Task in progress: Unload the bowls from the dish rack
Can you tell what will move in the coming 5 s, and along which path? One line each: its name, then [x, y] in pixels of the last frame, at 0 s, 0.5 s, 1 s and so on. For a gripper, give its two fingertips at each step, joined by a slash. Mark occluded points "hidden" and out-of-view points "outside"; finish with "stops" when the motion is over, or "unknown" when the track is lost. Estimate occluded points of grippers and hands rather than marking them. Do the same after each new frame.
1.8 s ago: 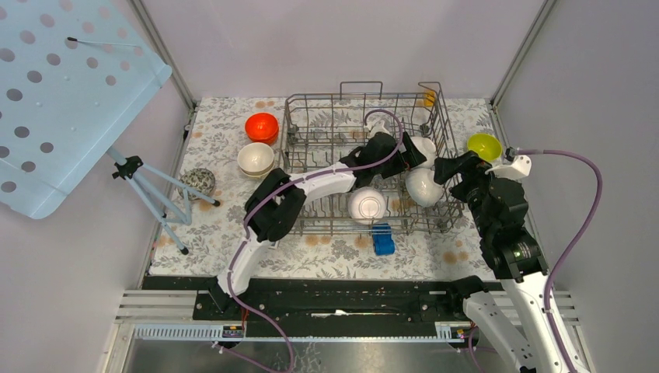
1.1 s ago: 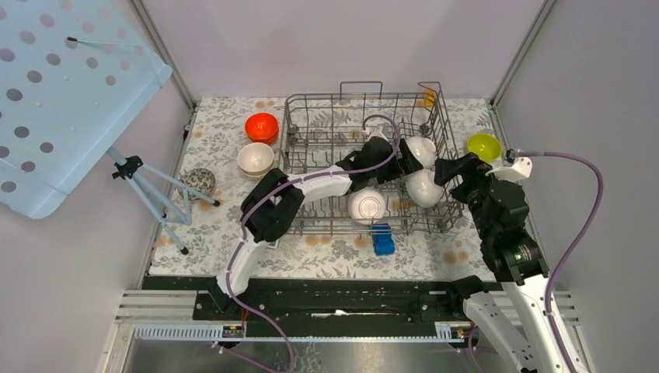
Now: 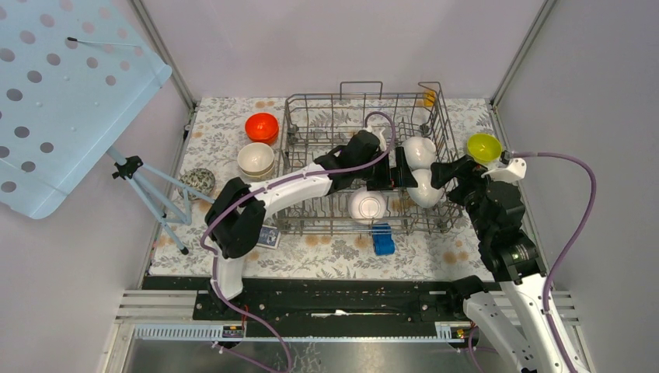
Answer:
robot's left gripper: [394, 188]/[417, 184] [404, 191]/[425, 187] [407, 193]/[428, 188] [412, 193]/[426, 187] [416, 191]/[425, 187] [423, 189]/[428, 186] [426, 192]/[430, 189] [429, 188]/[432, 185] [431, 183]/[432, 182] stops

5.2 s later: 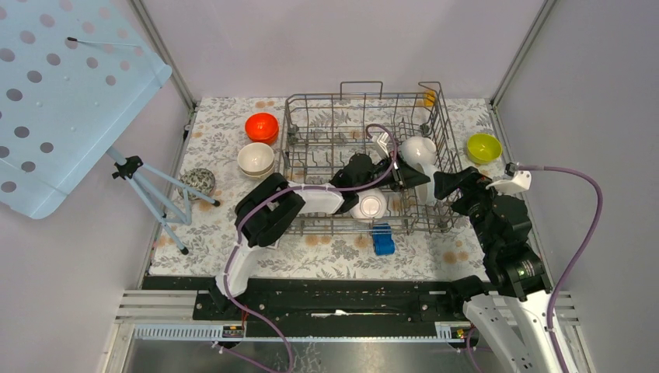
white bowl: [426, 182] [425, 161] [400, 147] [361, 148] [330, 178] [321, 202] [321, 211] [322, 216] [322, 217] [324, 218] [339, 213]
robot's left gripper: [430, 178]/[430, 178] [427, 160]/[427, 160] [409, 143]/[409, 143] [355, 154]/[355, 154] [330, 192]/[330, 192] [320, 225]/[320, 225] [326, 248]/[326, 248] [326, 248]/[326, 248] [325, 248]/[325, 248] [326, 239]/[329, 247] [311, 205]/[333, 239]
robot's right gripper: [436, 172]/[461, 184] [441, 165]/[467, 176] [437, 155]/[462, 164] [415, 142]/[438, 150] [364, 119]/[389, 121] [336, 171]/[366, 156] [334, 195]/[360, 177] [333, 208]/[351, 194] [334, 208]/[339, 204] [340, 206]/[340, 206] [354, 198]/[354, 198]

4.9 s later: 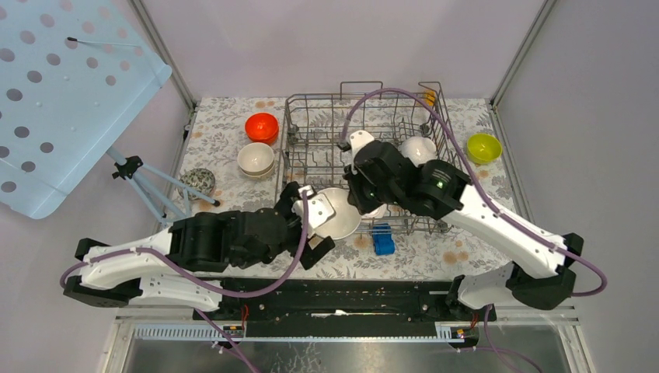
white bowl: [336, 213] [362, 213] [370, 213] [370, 213] [365, 211] [363, 211] [359, 211] [358, 210] [395, 155] [488, 84] [503, 146]
robot's left gripper: [312, 208]/[333, 242] [321, 202]/[349, 229] [324, 201]/[355, 206] [328, 199]/[348, 194] [337, 207]/[351, 205] [330, 209]/[343, 208] [336, 209]/[338, 209] [335, 209]/[338, 209] [315, 197]/[346, 195] [295, 188]/[322, 185] [299, 202]/[325, 199]
robot's right gripper: [351, 198]/[351, 198] [381, 199]/[382, 199] [396, 203]/[396, 203] [389, 204]/[389, 204] [386, 201]/[386, 201] [383, 201]/[383, 201] [379, 200]/[381, 200] [378, 200]/[380, 199] [398, 175]/[401, 174] [513, 93]/[515, 95] [523, 177]/[525, 178]

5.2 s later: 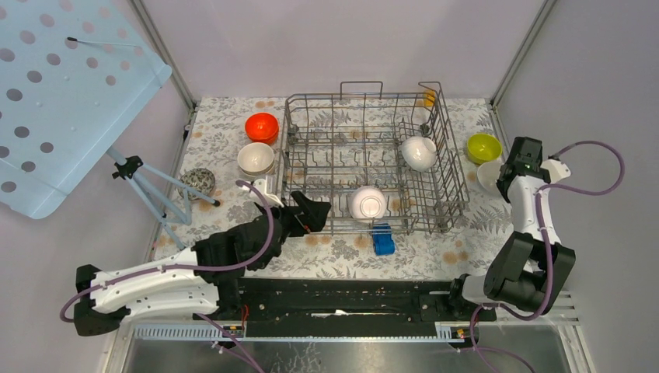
white bowl: [493, 176] [488, 177] [484, 178] [482, 182] [481, 185] [482, 185] [483, 185] hidden hidden hidden hidden
robot's left gripper: [303, 207]/[329, 203] [306, 212]/[332, 209] [304, 217]/[330, 213] [305, 217]/[330, 212] [307, 217]/[332, 212] [320, 203]/[349, 205] [353, 164]/[380, 163] [386, 151]/[407, 145] [397, 158]/[415, 150] [404, 157]/[420, 149] [405, 157]/[423, 150]
robot's right gripper: [510, 195]/[512, 197] [502, 194]/[503, 196] [500, 196]/[501, 198] [497, 201]/[498, 202] [491, 194]/[501, 209] [500, 130]/[517, 157] [452, 105]/[474, 127] [449, 150]/[472, 169] [447, 155]/[468, 174] stops

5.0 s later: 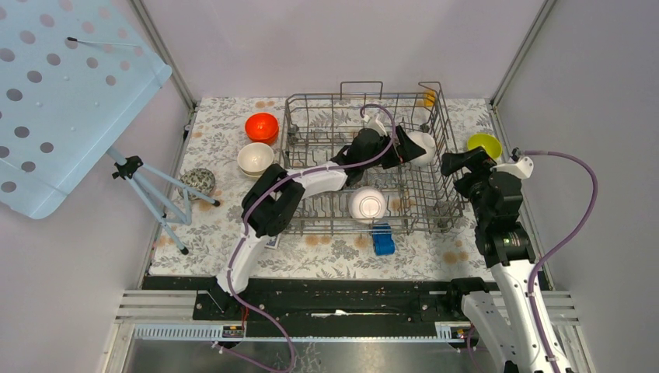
robot's left gripper: [405, 157]/[423, 150] [397, 149]/[417, 143] [391, 126]/[410, 119] [393, 145]/[411, 138] [402, 150]/[416, 140] [409, 146]/[415, 138] [410, 145]/[415, 138] [412, 144]/[415, 139] [414, 140]/[415, 137] [417, 139]/[418, 137] [417, 144]/[421, 136]
robot's right gripper: [445, 154]/[466, 172] [443, 156]/[464, 173] [442, 158]/[463, 175] [441, 159]/[463, 175] [439, 160]/[461, 176] [439, 161]/[461, 177] [438, 163]/[460, 179] [438, 165]/[459, 180] stops

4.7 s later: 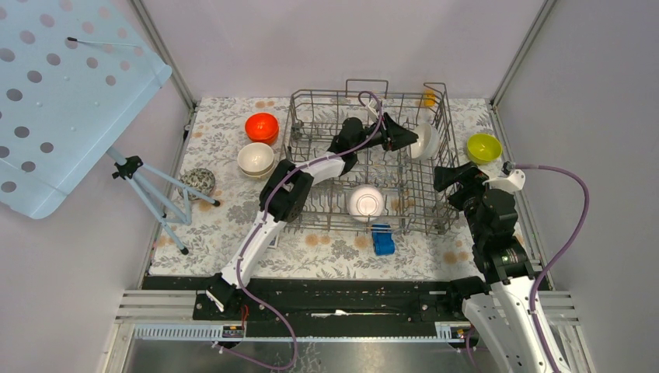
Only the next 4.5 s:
white bowl: [424, 141] [424, 142] [424, 141] [424, 141] [424, 141] [423, 141] [420, 144] [407, 132] [406, 114] [395, 100]
robot's left gripper: [417, 139]/[418, 136] [414, 144]/[423, 137] [423, 133]/[440, 143] [416, 146]/[431, 156] [423, 151]/[432, 157] [431, 153]/[433, 154] [428, 155]/[429, 157] [415, 134]/[416, 134] [411, 118]/[412, 118] [405, 94]/[406, 95]
robot's right gripper: [436, 168]/[458, 183] [435, 171]/[457, 186] [438, 170]/[461, 185] [440, 170]/[464, 184] [440, 170]/[464, 184] [440, 170]/[465, 183] [440, 170]/[465, 183] [441, 170]/[465, 184] [442, 170]/[466, 184] [455, 157]/[482, 169]

